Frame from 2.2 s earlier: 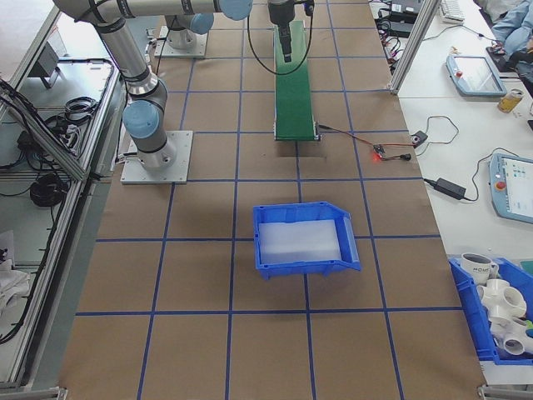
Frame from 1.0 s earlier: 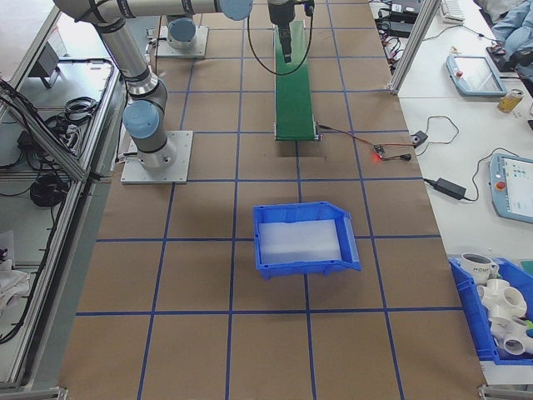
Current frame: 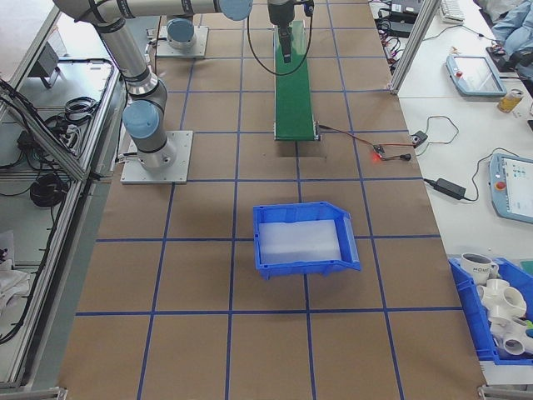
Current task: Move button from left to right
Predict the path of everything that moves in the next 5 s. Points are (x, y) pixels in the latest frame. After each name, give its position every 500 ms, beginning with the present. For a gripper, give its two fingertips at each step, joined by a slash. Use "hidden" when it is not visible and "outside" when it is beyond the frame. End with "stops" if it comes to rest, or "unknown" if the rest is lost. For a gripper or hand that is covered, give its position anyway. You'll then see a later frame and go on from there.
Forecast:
green-capped push button: hidden hidden hidden hidden (289, 50) hidden hidden hidden (291, 77) (292, 82) (292, 90)
black two-finger gripper: (287, 62)/(286, 56) (287, 62)/(286, 56) (287, 62)/(286, 56) (290, 67)/(290, 60) (296, 75)/(295, 67) (298, 84)/(298, 76) (300, 89)/(300, 82) (301, 87)/(301, 79) (302, 84)/(301, 77) (301, 90)/(300, 83) (299, 98)/(299, 91)

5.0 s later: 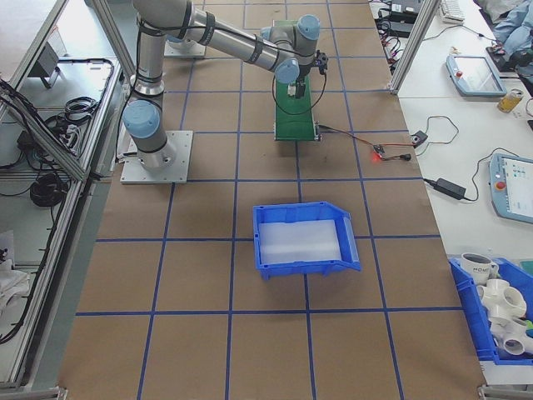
green-capped push button: (292, 89) (294, 98) (295, 107) (306, 135) (312, 165) (309, 200) (306, 234) (305, 241) stops
black two-finger gripper: (299, 97)/(299, 90) (300, 105)/(300, 98) (302, 113)/(301, 106) (312, 142)/(308, 135) (319, 172)/(312, 164) (317, 205)/(307, 197) (315, 237)/(301, 229) (316, 225)/(294, 214) (314, 191)/(288, 177) (304, 132)/(289, 117) (294, 77)/(289, 61)

